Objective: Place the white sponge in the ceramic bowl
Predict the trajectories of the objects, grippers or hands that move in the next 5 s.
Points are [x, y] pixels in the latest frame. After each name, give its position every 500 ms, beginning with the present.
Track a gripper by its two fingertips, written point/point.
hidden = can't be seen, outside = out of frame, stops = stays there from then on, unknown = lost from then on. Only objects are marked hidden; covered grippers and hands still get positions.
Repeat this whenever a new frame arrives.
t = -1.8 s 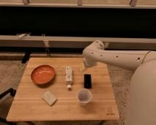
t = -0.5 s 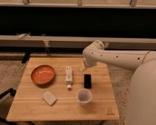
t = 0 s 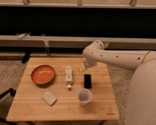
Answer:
robot's right gripper: [81, 71]/[94, 65] [80, 71]/[94, 65] [72, 76]/[85, 67] [61, 86]/[73, 74] [52, 96]/[64, 82] [48, 105]/[58, 88] [46, 108]/[55, 91] [46, 106]/[55, 91] [45, 107]/[54, 92] [47, 104]/[52, 96] [49, 98]/[50, 97]

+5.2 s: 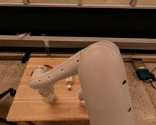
white sponge: [49, 96] [55, 87] [47, 79] [41, 77] [39, 77] [39, 77] [39, 77] [41, 75] [42, 72] [40, 72] [40, 72]
robot's right gripper: [49, 96]/[50, 95] [56, 88]/[57, 87] [48, 79]/[49, 78] [40, 78]/[41, 77] [41, 78]/[41, 77] [41, 78]/[41, 77] [41, 78]/[41, 77] [42, 77]/[42, 76] [43, 73]/[43, 72] [40, 77]/[42, 71] [40, 78]/[42, 70]

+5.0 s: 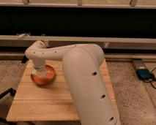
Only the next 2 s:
white sponge: [40, 72] [40, 72] [40, 72] [40, 71] [43, 74]
robot's right gripper: [40, 78]/[42, 70] [40, 78]/[43, 70] [40, 77]/[43, 70] [39, 80]/[43, 68] [39, 80]/[43, 67]

